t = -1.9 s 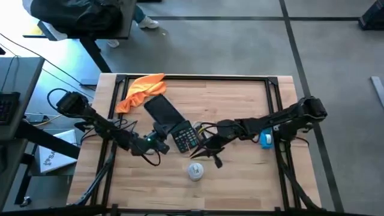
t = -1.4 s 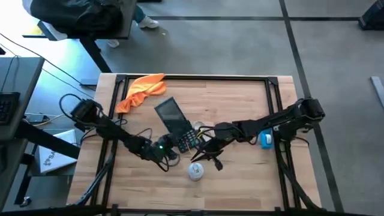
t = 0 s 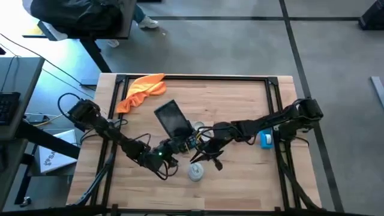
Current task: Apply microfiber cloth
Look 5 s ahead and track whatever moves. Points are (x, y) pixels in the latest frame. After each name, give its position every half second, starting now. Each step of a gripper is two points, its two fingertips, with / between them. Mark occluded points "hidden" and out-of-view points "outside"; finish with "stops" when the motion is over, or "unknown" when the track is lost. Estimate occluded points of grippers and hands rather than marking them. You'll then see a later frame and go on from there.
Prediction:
teal-cased tablet: (173, 120) (170, 119) (169, 121) (174, 122) (181, 124) (181, 126) (177, 126) (173, 125) (167, 128) (162, 130) (157, 131)
left gripper: (180, 132)/(182, 134) (178, 131)/(180, 134) (176, 134)/(177, 137) (180, 135)/(182, 138) (185, 139)/(187, 141) (185, 141)/(187, 143) (184, 140)/(186, 142) (183, 139)/(185, 141) (174, 136)/(176, 138) (165, 133)/(167, 135) (158, 129)/(160, 131)
right gripper: (190, 161)/(191, 163) (191, 160)/(192, 163) (191, 160)/(192, 162) (191, 160)/(193, 162) (191, 160)/(193, 162) (191, 159)/(192, 162) (190, 158)/(192, 161) (190, 158)/(191, 160) (193, 158)/(195, 161) (197, 159)/(199, 161) (200, 160)/(201, 162)

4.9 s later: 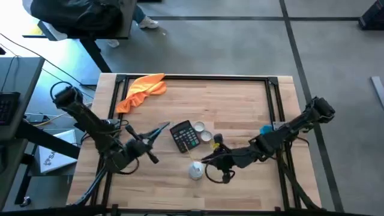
teal-cased tablet: (157, 132) (157, 128) (156, 124) stops
white bottle: (196, 171) (196, 171) (196, 171) (196, 171) (196, 171) (196, 170) hidden hidden hidden (238, 113) (248, 108)
thin wooden swab: (189, 152) (189, 152) (189, 152) (188, 152) (188, 151) (188, 150) (189, 151) (192, 146) hidden hidden (245, 83)
left gripper: (158, 130)/(160, 132) (158, 126)/(160, 128) (157, 122)/(159, 124) stops
right gripper: (200, 160)/(202, 162) (198, 160)/(199, 162) (196, 161)/(197, 162) (194, 161)/(196, 162) (192, 161)/(195, 161) (191, 162)/(199, 160) (192, 166)/(202, 162) (198, 160)/(208, 157) (215, 134)/(224, 134) (234, 107)/(242, 112) (247, 100)/(255, 105)

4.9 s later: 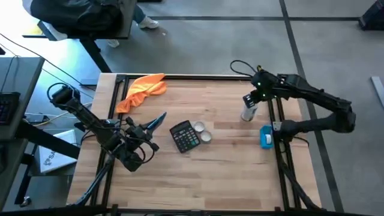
teal-cased tablet: (155, 124) (155, 124) (155, 124) (157, 124) (167, 131) (179, 143) (181, 139) stops
left gripper: (155, 121)/(157, 124) (155, 121)/(157, 123) (155, 121)/(157, 123) (157, 122)/(160, 124) (166, 130)/(168, 132) (178, 141)/(178, 144) (178, 133)/(178, 136) (178, 133)/(178, 136) (179, 133)/(179, 136) (177, 135)/(177, 139) (177, 135)/(177, 141)
right gripper: (248, 102)/(256, 107) (245, 97)/(253, 103) (244, 94)/(253, 103) (233, 91)/(238, 102) (211, 104)/(210, 117) (193, 132)/(195, 146) (190, 131)/(192, 145) (188, 131)/(191, 143) (179, 132)/(181, 142) (177, 135)/(179, 141) (178, 136)/(179, 140)

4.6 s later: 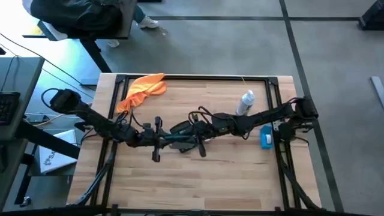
teal-cased tablet: (180, 140) (180, 140) (180, 140) (193, 138) (203, 136) (204, 134) (204, 134) (205, 136) (207, 138) (207, 130) (201, 124)
orange microfiber cloth: (142, 91) (142, 91) (142, 91) (142, 91) (142, 91) (142, 91) (142, 91) (144, 91) (146, 90) (160, 102) (173, 118)
left gripper: (177, 136)/(177, 140) (177, 134)/(177, 141) (176, 132)/(176, 145) (165, 118)/(166, 128) (155, 103)/(158, 108) (145, 95)/(152, 102) (140, 91)/(150, 98) (143, 90)/(150, 95) (148, 90)/(151, 92) (162, 100)/(164, 102) (172, 114)/(173, 117)
right gripper: (178, 136)/(179, 141) (178, 136)/(179, 140) (179, 136)/(180, 140) (192, 136)/(192, 139) (202, 134)/(203, 137) (203, 132)/(204, 135) (203, 132)/(204, 135) (204, 134)/(205, 137) (205, 135)/(206, 138) (207, 127)/(207, 130) (200, 121)/(200, 124)

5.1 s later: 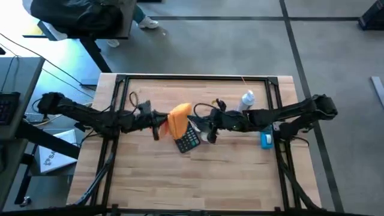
teal-cased tablet: (200, 123) (190, 119) (182, 117) (180, 118) (177, 119) (178, 116) (180, 122) (182, 135) (182, 133) (180, 128) (179, 122)
orange microfiber cloth: (176, 121) (173, 126) (172, 129) (174, 130) (176, 131) (179, 136) (175, 136) (169, 138) (169, 138) (171, 137) (173, 136)
left gripper: (174, 117)/(174, 119) (170, 118)/(171, 120) (168, 118)/(169, 121) (171, 119)/(172, 121) (174, 119)/(175, 122) (175, 123)/(176, 125) (170, 123)/(171, 126) (168, 123)/(168, 125) (168, 123)/(168, 126) stops
right gripper: (199, 119)/(198, 122) (190, 116)/(189, 120) (183, 114)/(182, 118) (180, 115)/(180, 119) (178, 116)/(177, 120) (178, 113)/(178, 117) (180, 119)/(180, 123) (181, 129)/(181, 133) (180, 128)/(181, 132) (180, 124)/(180, 128) (180, 120)/(179, 124)

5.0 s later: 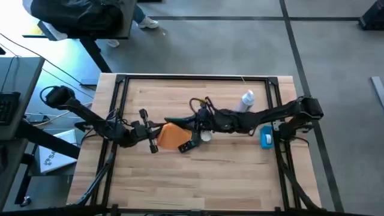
teal-cased tablet: (179, 122) (177, 124) (177, 118) (180, 115) (183, 117) (186, 119) (191, 118) (195, 118) (195, 115) (194, 113) (193, 112)
orange microfiber cloth: (173, 136) (174, 138) (173, 135) (171, 124) (175, 123) (176, 119) (175, 115) (174, 114) (177, 119) (181, 122) (185, 126)
left gripper: (168, 126)/(169, 128) (169, 126)/(170, 129) (173, 124)/(175, 126) (176, 118)/(178, 120) (186, 123)/(187, 125) (189, 118)/(190, 120) (188, 110)/(189, 112) (184, 109)/(185, 111) (185, 115)/(186, 117) (189, 117)/(189, 120) (193, 121)/(194, 124)
right gripper: (180, 120)/(179, 124) (178, 121)/(177, 124) (177, 115)/(177, 119) (178, 110)/(179, 114) (180, 108)/(181, 111) (181, 107)/(183, 110) (186, 106)/(188, 109) (190, 105)/(192, 108) (190, 102)/(192, 105) stops

